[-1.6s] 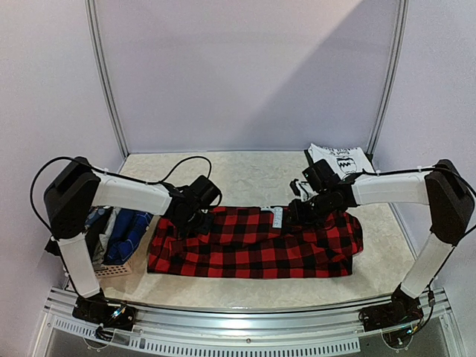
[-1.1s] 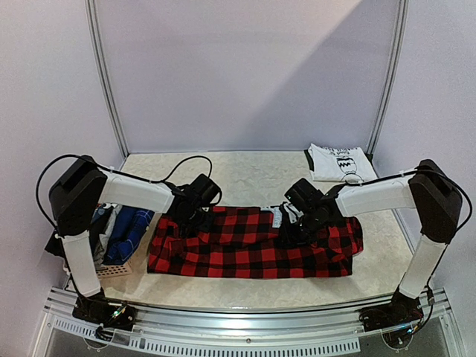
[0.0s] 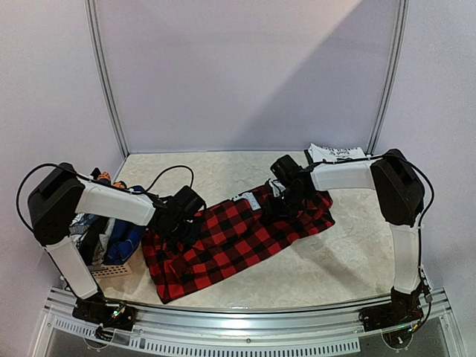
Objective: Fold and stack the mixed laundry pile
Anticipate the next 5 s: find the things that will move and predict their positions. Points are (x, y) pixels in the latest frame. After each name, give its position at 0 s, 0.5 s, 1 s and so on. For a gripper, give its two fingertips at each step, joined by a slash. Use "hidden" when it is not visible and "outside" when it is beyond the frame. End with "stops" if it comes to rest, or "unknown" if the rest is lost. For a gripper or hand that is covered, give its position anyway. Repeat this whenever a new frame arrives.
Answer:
red and black plaid shirt: (235, 239) (241, 235) (252, 230) (272, 227) (272, 227) (272, 227) (272, 227) (272, 227) (272, 227) (267, 225) (260, 226)
robot's left gripper: (185, 233)/(197, 236) (196, 240)/(207, 243) (229, 241)/(238, 244) (252, 245)/(262, 250) (230, 206)/(242, 211) (231, 200)/(241, 203) (232, 198)/(241, 201) (233, 203)/(239, 205) (237, 204)/(237, 204) (232, 202)/(232, 202) (222, 205)/(222, 205)
robot's right gripper: (264, 219)/(273, 220) (259, 203)/(268, 204) (266, 185)/(273, 188) (273, 180)/(280, 183) (274, 167)/(282, 170) (287, 175)/(300, 179) (302, 190)/(316, 194) (305, 195)/(321, 199) (304, 198)/(320, 203) (299, 200)/(312, 203) (292, 194)/(301, 197)

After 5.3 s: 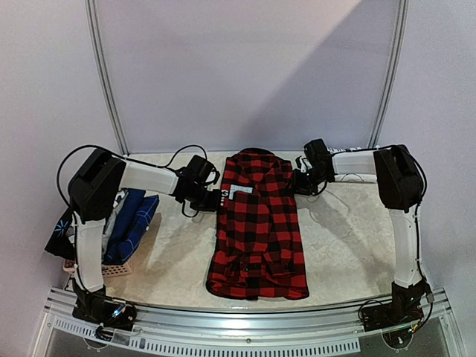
robot's left gripper: (218, 207)/(218, 207) (211, 208)/(219, 208) (200, 205)/(217, 207) (200, 225)/(216, 230) (206, 257)/(220, 263) (212, 272)/(219, 275) (215, 280)/(216, 280) (211, 277)/(218, 280) (209, 276)/(217, 279) (211, 282)/(220, 287) (213, 286)/(219, 289)
robot's right gripper: (286, 189)/(293, 192) (284, 188)/(293, 190) (288, 179)/(301, 182) (287, 180)/(299, 182) (285, 198)/(297, 199) (290, 205)/(302, 206) (293, 211)/(306, 213) (302, 236)/(316, 238) (303, 274)/(315, 274) (299, 289)/(310, 289) (300, 291)/(307, 291)

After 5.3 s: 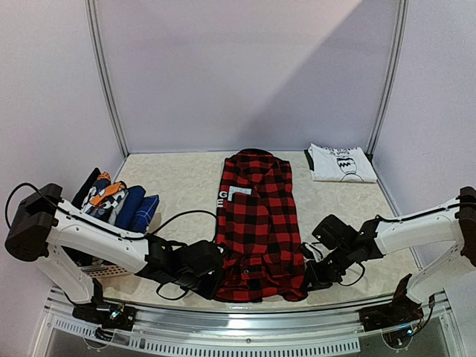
red and black plaid shirt: (257, 228) (259, 228) (258, 224) (257, 215) (257, 202) (257, 194) stops
robot's left gripper: (218, 288)/(218, 288) (219, 287)/(219, 287) (221, 272)/(221, 272) (217, 247)/(217, 247) (219, 208)/(219, 208) (220, 181)/(220, 181) (219, 189)/(219, 189) (218, 192)/(218, 192) (215, 190)/(223, 192) (201, 177)/(219, 180) (198, 197)/(213, 200)
robot's right gripper: (301, 290)/(302, 290) (306, 287)/(306, 287) (302, 269)/(302, 269) (296, 240)/(296, 240) (292, 211)/(293, 211) (293, 180)/(293, 180) (288, 184)/(289, 184) (285, 187)/(285, 187) (280, 183)/(288, 184) (275, 165)/(291, 167) (258, 182)/(268, 181)

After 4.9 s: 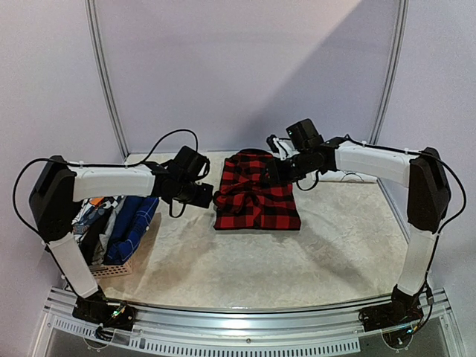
robot's left gripper: (197, 195)/(212, 199) (206, 209)/(220, 213) (212, 216)/(225, 219) (217, 221)/(225, 223) (219, 226)/(223, 227) (219, 226)/(222, 227) (215, 223)/(224, 226) (218, 206)/(229, 209) (234, 199)/(241, 201) (248, 220)/(254, 222) (251, 228)/(255, 230)
robot's right gripper: (260, 180)/(271, 179) (248, 192)/(255, 191) (241, 203)/(249, 202) (236, 204)/(240, 204) (239, 186)/(244, 189) (245, 174)/(252, 179) (258, 164)/(269, 170) (267, 167)/(277, 171) (257, 189)/(260, 190) (255, 211)/(257, 212) (261, 228)/(262, 228)

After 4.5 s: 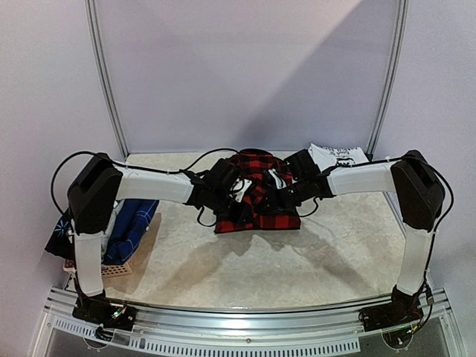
robot's left gripper: (248, 219)/(253, 221) (251, 227)/(255, 229) (251, 229)/(255, 231) (246, 231)/(251, 234) (242, 228)/(247, 231) (239, 228)/(244, 231) (236, 233)/(240, 235) (226, 233)/(231, 236) (232, 220)/(240, 229) (240, 221)/(249, 239) (249, 224)/(255, 242)
robot's right gripper: (255, 211)/(257, 211) (260, 227)/(261, 228) (263, 231)/(264, 231) (264, 222)/(266, 222) (266, 215)/(268, 215) (269, 226)/(270, 226) (270, 230)/(271, 231) (272, 230)/(274, 230) (273, 214)/(280, 215) (285, 213)/(298, 213) (295, 205)/(312, 208)

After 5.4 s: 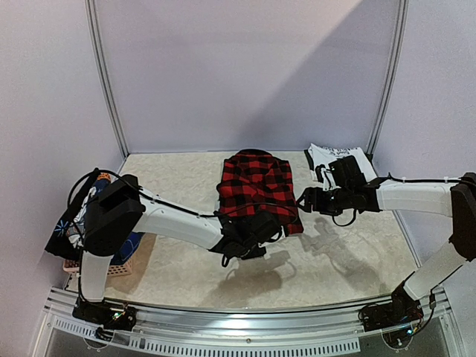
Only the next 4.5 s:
red and black plaid shirt: (259, 196) (258, 196) (258, 197) (257, 203) (255, 216) (256, 226) (257, 232) (257, 229) (258, 219) (258, 215)
robot's left gripper: (253, 228)/(258, 245) (257, 232)/(258, 241) (258, 238)/(258, 238) (254, 247)/(254, 247) (252, 268)/(252, 268) (247, 280)/(247, 280) (253, 275)/(253, 275) (251, 259)/(251, 259) (254, 220)/(254, 220) (256, 198)/(256, 198)
robot's right gripper: (297, 204)/(315, 207) (297, 204)/(315, 207) (296, 206)/(312, 210) (293, 205)/(308, 209) (292, 207)/(303, 210) (286, 215)/(291, 216) (269, 230)/(271, 231) (267, 243)/(268, 243) (290, 217)/(292, 217) (299, 215)/(300, 215)

